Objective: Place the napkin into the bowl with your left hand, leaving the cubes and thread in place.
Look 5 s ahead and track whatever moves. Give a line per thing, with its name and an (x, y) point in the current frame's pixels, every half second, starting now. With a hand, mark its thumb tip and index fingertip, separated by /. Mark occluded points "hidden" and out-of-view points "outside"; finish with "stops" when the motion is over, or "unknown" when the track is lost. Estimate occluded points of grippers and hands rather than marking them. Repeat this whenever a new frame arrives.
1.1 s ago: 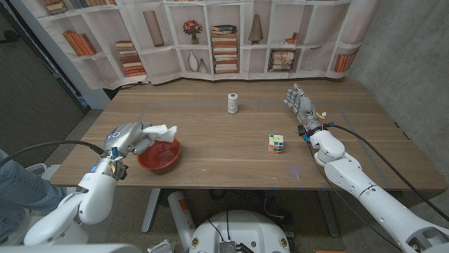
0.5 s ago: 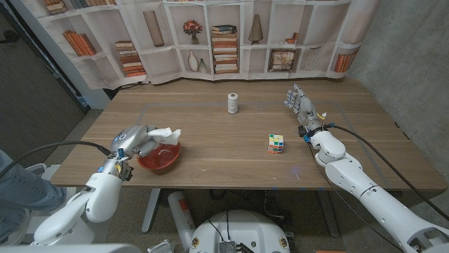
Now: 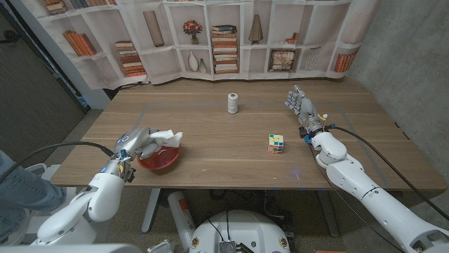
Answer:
white napkin: (164, 140) (166, 143) (167, 146) (168, 147) stops
left robot hand: (160, 144)/(161, 137) (162, 147)/(164, 140) (164, 150)/(165, 143) (166, 151)/(167, 144) (170, 151)/(168, 145) (174, 152)/(170, 145) (178, 152)/(171, 145) (181, 153)/(171, 145) (184, 153)/(172, 145) stops
right robot hand: (295, 86)/(289, 93) (296, 87)/(290, 94) (296, 87)/(291, 94) (297, 88)/(291, 96) (297, 89)/(291, 97) (298, 90)/(292, 98) (299, 91)/(292, 98) stops

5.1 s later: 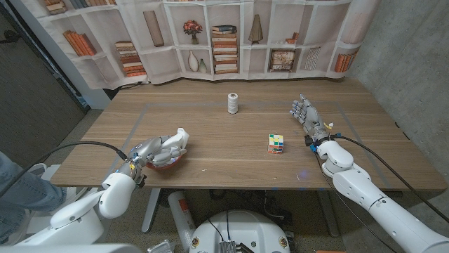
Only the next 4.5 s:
left robot hand: (186, 150)/(173, 142) (186, 149)/(173, 140) (184, 147)/(172, 137) (183, 146)/(172, 135) (182, 145)/(172, 132) (182, 143)/(173, 130) (183, 140)/(174, 127) (183, 137)/(175, 125) (185, 133)/(177, 119) (186, 128)/(179, 114)

